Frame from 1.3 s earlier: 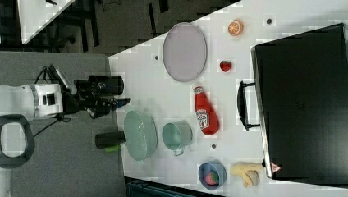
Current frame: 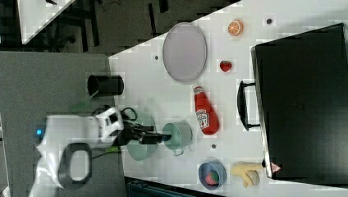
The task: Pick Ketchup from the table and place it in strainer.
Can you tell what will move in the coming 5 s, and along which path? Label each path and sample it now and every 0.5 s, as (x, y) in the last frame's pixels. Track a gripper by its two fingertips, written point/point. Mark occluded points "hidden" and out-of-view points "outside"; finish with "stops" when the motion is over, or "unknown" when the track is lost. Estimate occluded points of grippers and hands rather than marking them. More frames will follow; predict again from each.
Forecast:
red ketchup bottle: (206, 112) (206, 112) (206, 112) (205, 111) (192, 108) (167, 106) (142, 105) (126, 109) (121, 123) (116, 136) (125, 138)
black robot gripper: (171, 137)/(163, 139) (184, 125)/(177, 125) (199, 118)/(192, 117) (208, 113)/(202, 113) (197, 109)/(191, 110) (172, 107)/(166, 108) (147, 105)/(140, 106) (130, 110)/(123, 112) (125, 125)/(120, 125) (120, 140)/(116, 139) (118, 130)/(111, 129)

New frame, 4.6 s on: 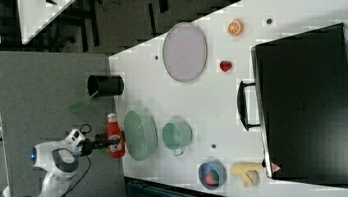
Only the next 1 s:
red ketchup bottle: (115, 138) (126, 138) (137, 138)
black robot gripper: (120, 141)/(115, 141) (118, 129)/(110, 127) (117, 116)/(105, 113)

